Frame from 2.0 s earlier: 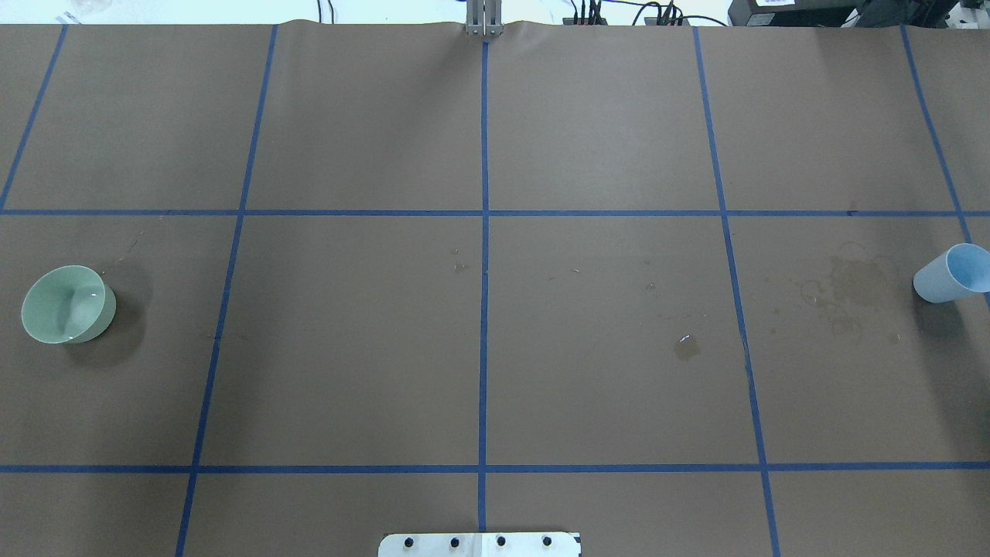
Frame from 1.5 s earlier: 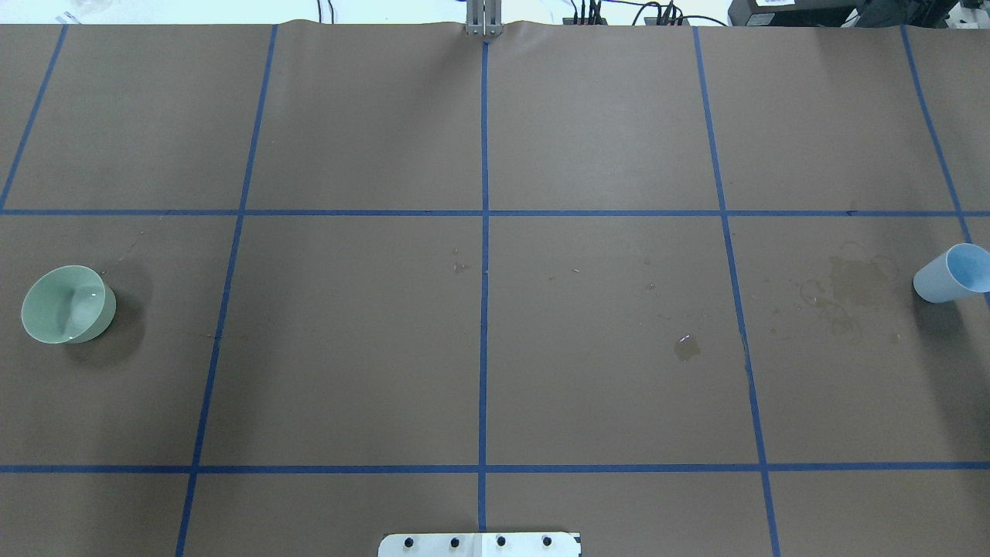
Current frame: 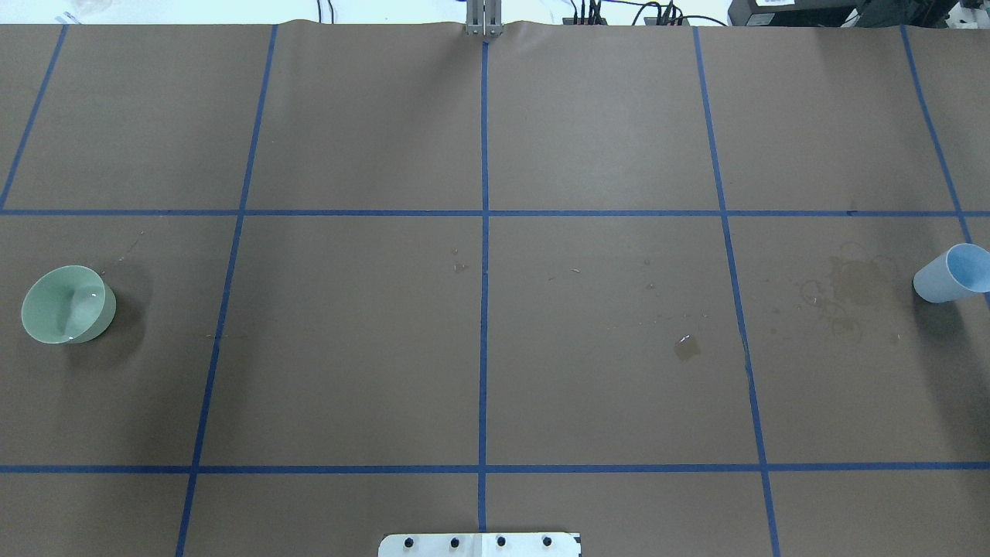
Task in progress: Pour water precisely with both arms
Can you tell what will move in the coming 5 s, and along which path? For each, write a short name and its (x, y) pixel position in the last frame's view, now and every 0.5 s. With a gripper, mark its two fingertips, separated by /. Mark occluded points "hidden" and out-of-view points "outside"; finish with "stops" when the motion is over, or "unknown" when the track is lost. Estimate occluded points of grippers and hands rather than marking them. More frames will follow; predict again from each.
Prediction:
pale green bowl: (68, 305) (68, 305) (67, 305) (65, 306) (80, 296) (157, 248) (235, 199) (335, 190) (443, 220) (489, 248) (486, 249)
robot's left gripper: outside outside outside/(48, 288) (8, 308)/(55, 307) (43, 314)/(45, 314) (65, 297)/(67, 297) (153, 218)/(155, 217) (345, 222)/(347, 221) (434, 259)/(436, 258) (455, 266)/(457, 265) (445, 265)/(456, 260)

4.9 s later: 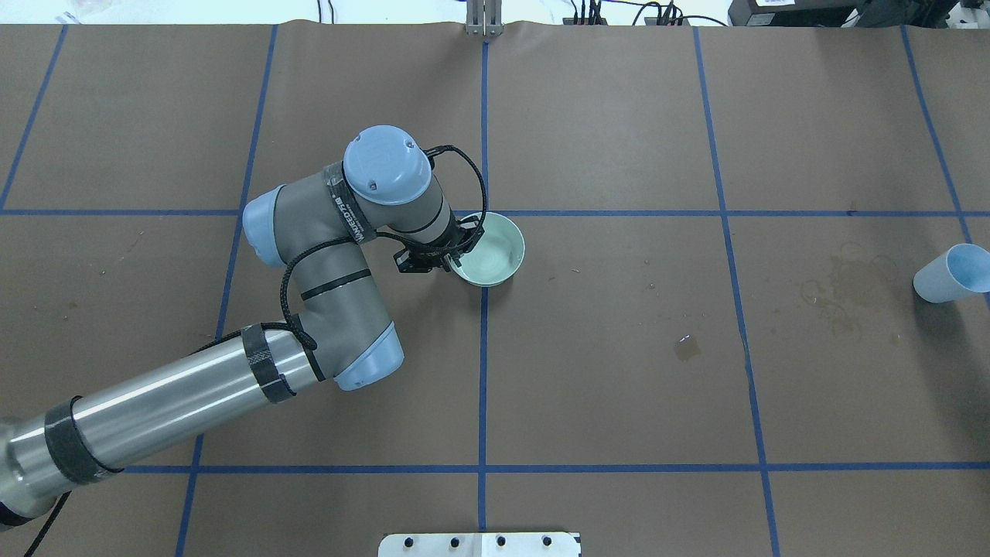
robot's left gripper: (447, 265)/(456, 261) (433, 251)/(468, 234) (396, 206)/(452, 175) (391, 204)/(448, 173) (392, 207)/(448, 175) (390, 209)/(447, 177) (385, 212)/(441, 181) (381, 213)/(437, 184) (380, 214)/(436, 185) stops
robot's right gripper: outside outside outside outside outside (971, 321)/outside (947, 306)/outside (936, 297)/outside (925, 291)/(988, 297) stops

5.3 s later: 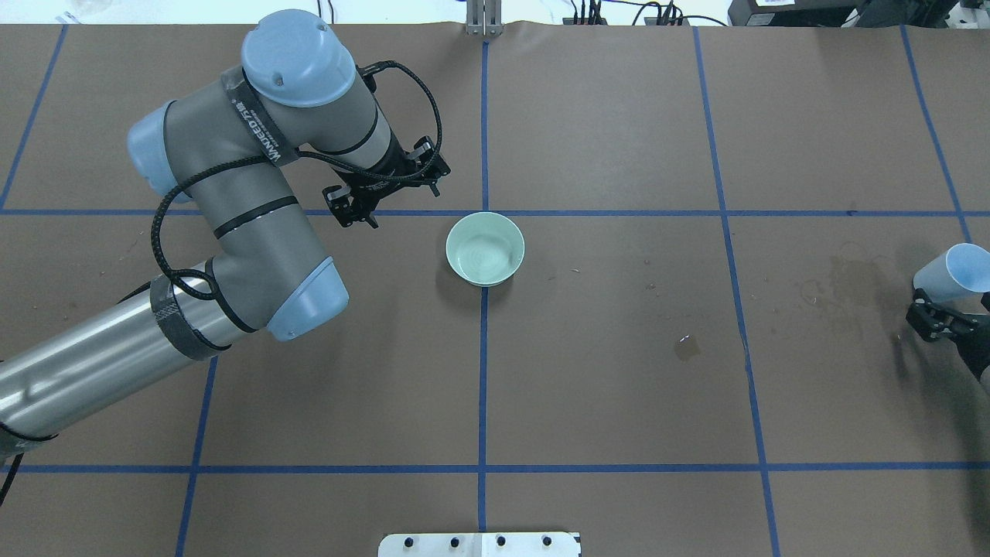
light blue cup: (953, 274) (953, 274) (954, 268) (953, 253) (943, 216) (880, 144) (787, 129) (700, 161) (642, 189) (568, 237) (539, 254)
robot's left gripper: (375, 220)/(431, 192) (376, 221)/(431, 193) (375, 221)/(430, 193) (375, 221)/(431, 193) (376, 220)/(432, 193) (343, 221)/(402, 200) (272, 207)/(333, 194) (189, 191)/(253, 187) (179, 191)/(243, 188) (177, 190)/(240, 187) (169, 184)/(233, 183)
robot's right gripper: (920, 293)/(983, 296) (923, 286)/(987, 289) (917, 273)/(981, 275) (925, 257)/(974, 259) (906, 207)/(950, 208) (843, 136)/(886, 123) (741, 125)/(775, 105) (666, 178)/(696, 154) (590, 211)/(622, 185) (542, 260)/(575, 230) (521, 275)/(552, 241)

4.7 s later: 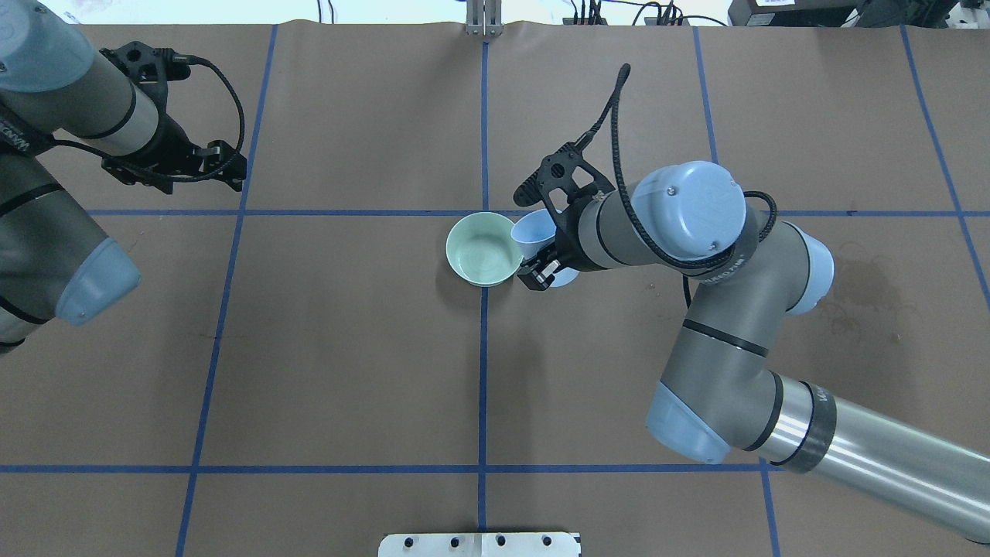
light blue cup: (544, 249) (535, 258) (526, 265) hidden hidden hidden (506, 248) (527, 237) (558, 168) (680, 143) (807, 145)
robot's left gripper: (174, 188)/(237, 186) (167, 183)/(231, 182) (162, 179)/(225, 178) stops
robot's right gripper: (528, 268)/(560, 236) (516, 279)/(546, 246) (504, 286)/(533, 254) (502, 292)/(531, 259) (511, 295)/(539, 260) (515, 293)/(542, 256) (506, 284)/(533, 248) (512, 255)/(542, 222) (531, 185)/(572, 160) (660, 146)/(711, 135) (811, 149)/(865, 155)

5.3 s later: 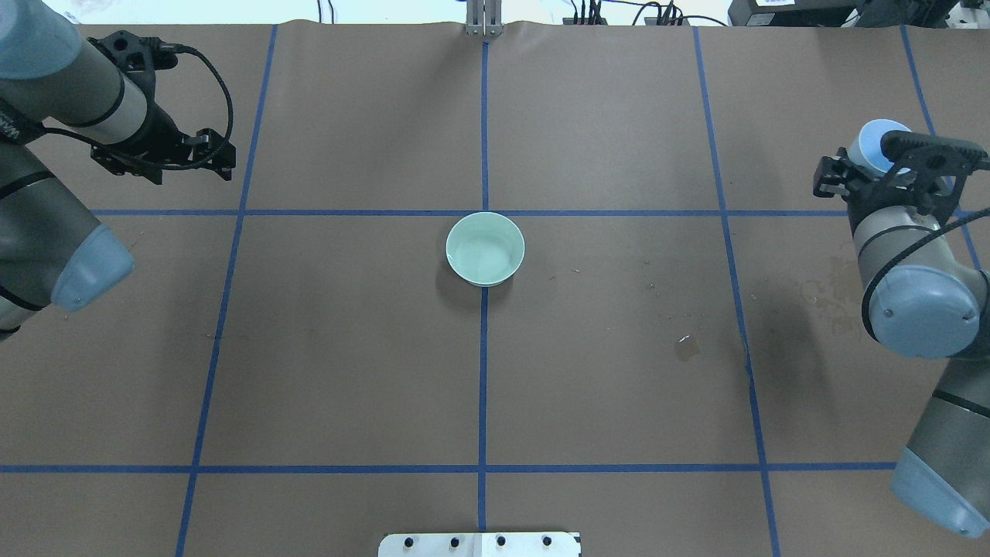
light blue cup: (874, 156) (878, 202) (881, 248) (878, 271) (876, 277) stops
robot's left gripper: (163, 178)/(226, 174) (163, 179)/(226, 175) (163, 180)/(226, 176) (164, 180)/(227, 176) (164, 180)/(227, 176) (165, 179)/(229, 175) (166, 178)/(230, 174) (166, 178)/(229, 174) (165, 178)/(229, 175) (175, 181)/(238, 177) (266, 208)/(323, 194)
robot's right gripper: (853, 168)/(907, 179) (846, 222)/(896, 234) (851, 248)/(901, 260) (850, 264)/(899, 274) (848, 267)/(896, 277) (844, 270)/(902, 283) (846, 270)/(908, 284) (849, 272)/(912, 287) (851, 271)/(914, 286) (856, 264)/(926, 275) (909, 204)/outside

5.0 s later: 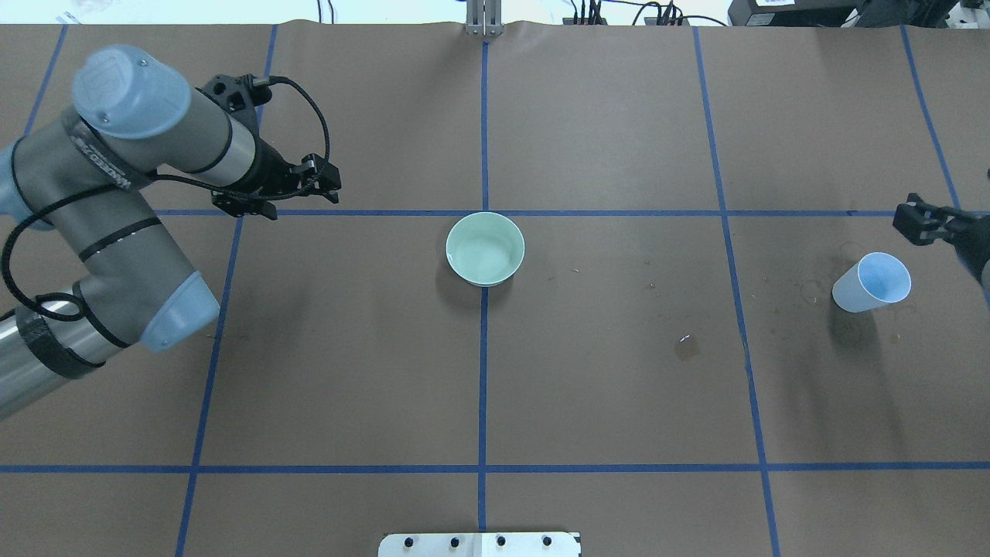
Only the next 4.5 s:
pale green bowl: (486, 249) (486, 249) (486, 249) (486, 249) (486, 249) (463, 239) (408, 213) (353, 187) (252, 211) (132, 257)
robot's left gripper: (267, 208)/(324, 194) (365, 244)/(419, 224) (419, 278)/(473, 260) (430, 280)/(483, 264) (436, 272)/(470, 261) (445, 265)/(455, 262) (447, 225)/(448, 224) (364, 188)/(365, 188) (200, 205)/(202, 205) (97, 257)/(99, 257)
robot's right gripper: (910, 204)/outside (979, 168)/outside outside outside outside outside outside outside outside outside

